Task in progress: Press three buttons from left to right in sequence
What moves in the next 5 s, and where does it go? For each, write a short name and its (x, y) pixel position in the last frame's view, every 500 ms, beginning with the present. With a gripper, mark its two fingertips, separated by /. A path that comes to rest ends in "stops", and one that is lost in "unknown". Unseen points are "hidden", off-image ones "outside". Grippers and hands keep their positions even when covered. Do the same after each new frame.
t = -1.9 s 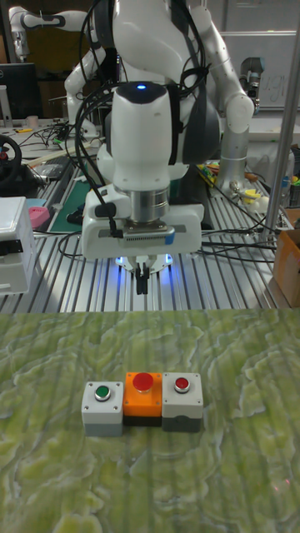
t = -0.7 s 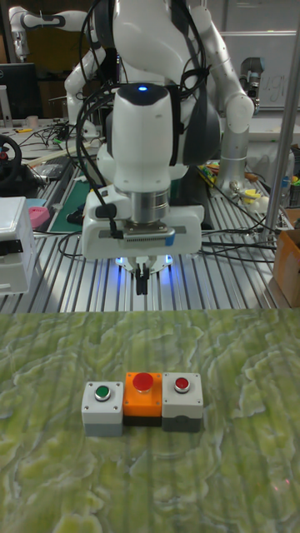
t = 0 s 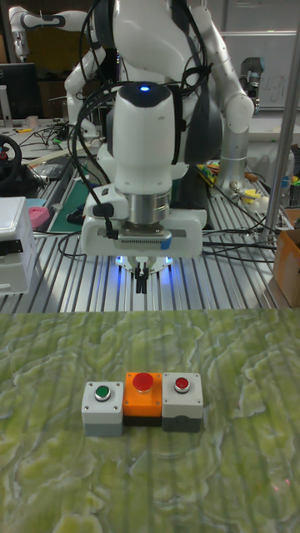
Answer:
robot gripper: (138, 292)/(144, 293) (129, 300)/(135, 300) (119, 311)/(129, 310) (105, 326)/(126, 325) (92, 341)/(123, 340) (78, 356)/(120, 355) (65, 372)/(117, 369) (58, 386)/(112, 383) (51, 406)/(104, 400) (51, 399)/(104, 394) (52, 391)/(103, 386)

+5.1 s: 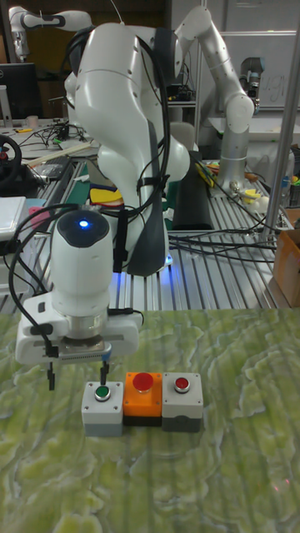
robot gripper: (52, 389)/(103, 384) (51, 393)/(102, 388) (50, 397)/(102, 392) (50, 401)/(102, 396) (55, 396)/(101, 391) (63, 389)/(99, 385) (70, 381)/(98, 379) (77, 374)/(97, 372) (84, 367)/(95, 366) (93, 362)/(99, 362) (102, 360)/(108, 360)

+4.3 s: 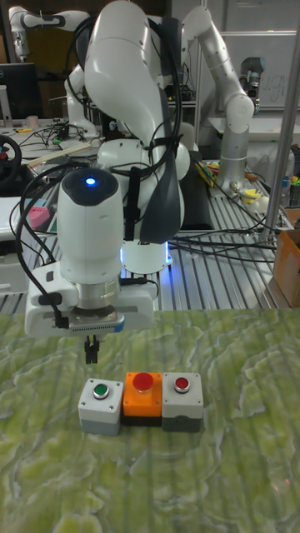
robot gripper: (89, 363)/(95, 362) (98, 361)/(104, 361) (113, 359)/(119, 359) (148, 358)/(153, 358) (152, 358)/(158, 358) (157, 359)/(162, 358) (151, 367)/(156, 366) (144, 375)/(149, 374) (142, 380)/(147, 380) (141, 388)/(146, 387) (142, 383)/(154, 383)

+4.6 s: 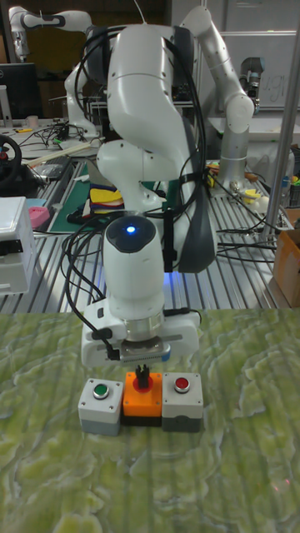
robot gripper: (141, 388)/(146, 387) (142, 382)/(155, 381) (143, 375)/(165, 375) (145, 369)/(174, 370) (146, 363)/(183, 364) (147, 357)/(192, 358) (148, 351)/(201, 352) (164, 352)/(215, 355) (172, 357)/(223, 360) (175, 363)/(225, 366) (177, 370)/(228, 372)

